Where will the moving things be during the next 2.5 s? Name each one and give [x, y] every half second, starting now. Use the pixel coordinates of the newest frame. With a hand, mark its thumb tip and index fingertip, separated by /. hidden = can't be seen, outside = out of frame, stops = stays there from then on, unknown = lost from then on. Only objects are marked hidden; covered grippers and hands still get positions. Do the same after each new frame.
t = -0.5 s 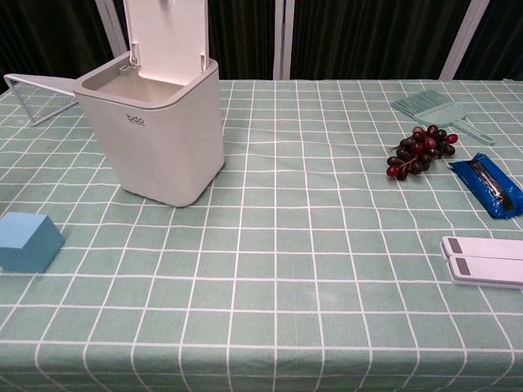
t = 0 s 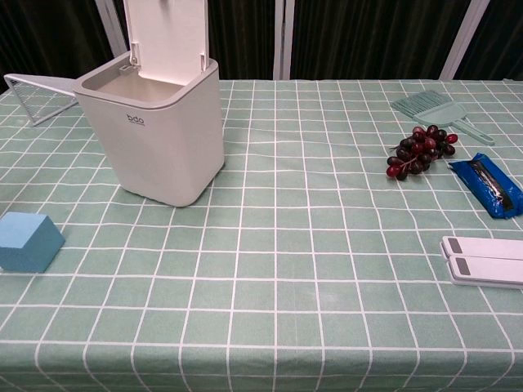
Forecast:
blue cube: [27, 243] [27, 243] [27, 243] [26, 241] [15, 180] [2, 91]
black robot hand: outside outside [0, 261]/[43, 180] [21, 270]/[52, 203] [33, 260]/[47, 214] outside

